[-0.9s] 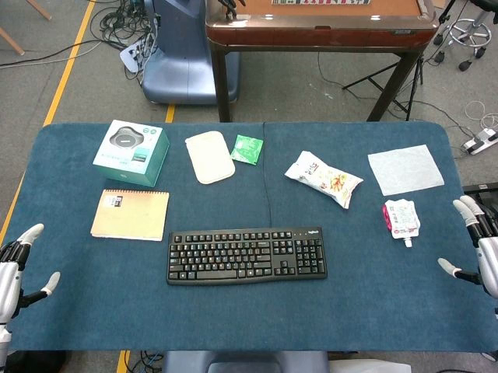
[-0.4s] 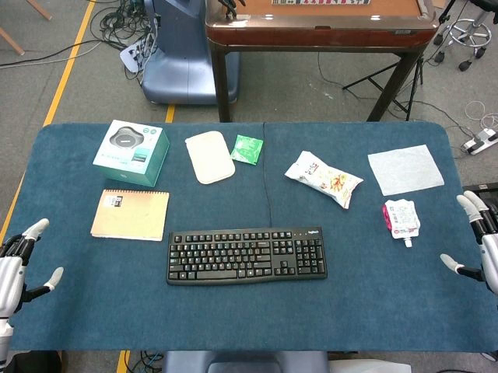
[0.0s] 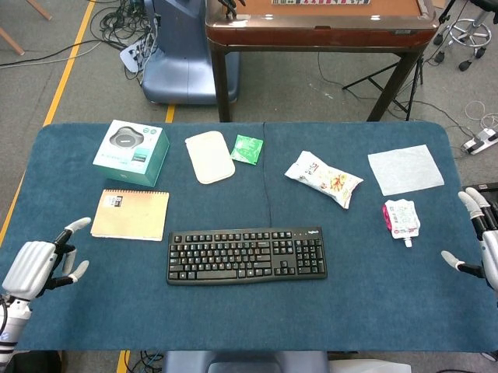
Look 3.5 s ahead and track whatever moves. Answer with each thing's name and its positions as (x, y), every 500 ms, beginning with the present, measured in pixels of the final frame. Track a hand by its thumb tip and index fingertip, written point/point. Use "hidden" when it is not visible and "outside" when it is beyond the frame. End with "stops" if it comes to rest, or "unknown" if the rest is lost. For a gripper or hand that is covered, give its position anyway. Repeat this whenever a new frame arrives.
left robot hand: (86, 263)/(89, 220) (132, 264)/(153, 241) (147, 280)/(172, 256) (151, 282)/(175, 260) (153, 282)/(176, 261) (153, 281)/(176, 260) (143, 267)/(162, 242) (101, 251)/(96, 209)

